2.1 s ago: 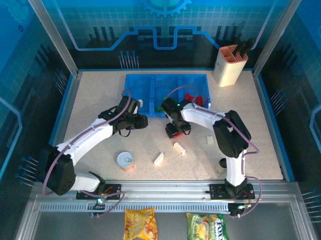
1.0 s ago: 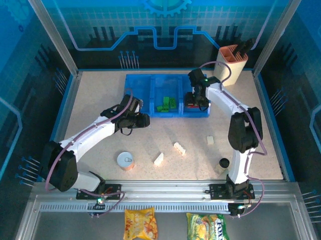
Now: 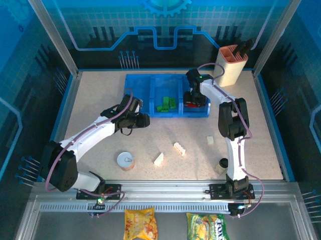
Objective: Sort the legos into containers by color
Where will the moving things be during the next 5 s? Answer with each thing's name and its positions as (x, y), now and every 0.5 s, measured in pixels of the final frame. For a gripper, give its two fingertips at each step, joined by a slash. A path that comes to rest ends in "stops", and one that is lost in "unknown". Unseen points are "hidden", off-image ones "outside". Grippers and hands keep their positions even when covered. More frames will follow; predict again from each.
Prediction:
white sloped lego brick: (159, 159) (159, 159) (159, 159) (159, 159) (159, 159) (159, 159) (159, 160) (160, 157) (157, 141) (150, 122) (142, 107)
robot's left gripper: (140, 122)/(147, 121) (140, 122)/(147, 122) (147, 130)/(155, 130) (153, 148)/(161, 151) (156, 156)/(164, 161) (156, 160)/(162, 164) (157, 160)/(161, 163) (158, 158)/(162, 160) (156, 141)/(161, 143) (146, 116)/(150, 117) (135, 103)/(140, 103)
robot's right gripper: (187, 105)/(197, 105) (186, 104)/(198, 105) (189, 99)/(201, 100) (192, 101)/(205, 102) (193, 103)/(206, 104) (194, 103)/(206, 104) (194, 104)/(207, 105) (194, 103)/(207, 104) (196, 103)/(209, 104) (197, 103)/(211, 104) (198, 103)/(212, 104)

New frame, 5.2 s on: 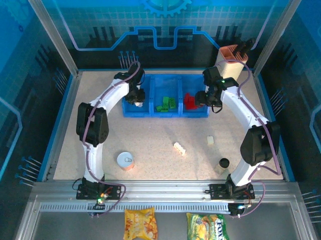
white sloped lego brick: (138, 101) (140, 101) (142, 101) hidden hidden hidden hidden hidden hidden (145, 102) (145, 102)
small white lego brick: (210, 140) (210, 140) (210, 140) (210, 140) (210, 140) (210, 140) (210, 140) (210, 140) (211, 140) (211, 138) (189, 125)
robot's left gripper: (136, 102)/(140, 101) (139, 101)/(143, 100) (138, 99)/(144, 98) (139, 97)/(145, 96) (137, 98)/(144, 97) (141, 107)/(148, 107) (142, 113)/(149, 113) (142, 113)/(149, 113) (142, 113)/(149, 113) (140, 112)/(147, 112) (123, 112)/(131, 110)
robot's right gripper: (199, 103)/(212, 104) (199, 104)/(213, 104) (201, 105)/(214, 105) (201, 105)/(215, 105) (202, 109)/(215, 110) (206, 124)/(219, 125) (206, 136)/(217, 137) (206, 139)/(215, 140) (207, 140)/(214, 141) (207, 139)/(213, 139) (186, 125)/(192, 124)

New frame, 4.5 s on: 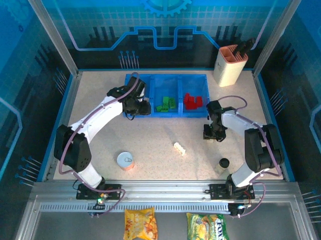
small white lego brick: (211, 138) (189, 125) (162, 117) hidden hidden hidden hidden hidden (130, 109) stops
robot's left gripper: (140, 112)/(147, 112) (123, 112)/(131, 110) (108, 117)/(116, 114) (107, 121)/(115, 119) stops
robot's right gripper: (207, 139)/(213, 139) (186, 125)/(192, 124) (160, 118)/(166, 117) (144, 112)/(149, 112) (133, 106)/(138, 105) (129, 108)/(135, 107) (129, 109)/(136, 109) (130, 107)/(137, 106) (143, 117)/(151, 113) (164, 136)/(172, 131) (175, 149)/(182, 144)

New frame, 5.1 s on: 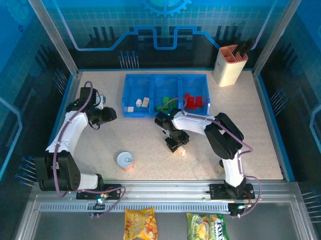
long white lego brick: (180, 149) (180, 149) (180, 149) (178, 147) (167, 140) hidden hidden hidden hidden (137, 106) (137, 106)
robot's right gripper: (176, 150)/(183, 145) (178, 151)/(183, 148) (179, 151)/(183, 148) (177, 148)/(181, 146) (165, 140)/(169, 139) (147, 127)/(151, 125) (136, 110)/(140, 110) (131, 103)/(135, 103) (130, 103)/(135, 103) (130, 102)/(138, 101) (144, 93)/(158, 90)

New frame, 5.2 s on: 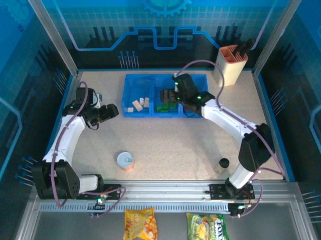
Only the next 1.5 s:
robot's right gripper: (164, 94)/(181, 92) (209, 104)/(227, 105) (219, 118)/(236, 120) (210, 113)/(227, 112)

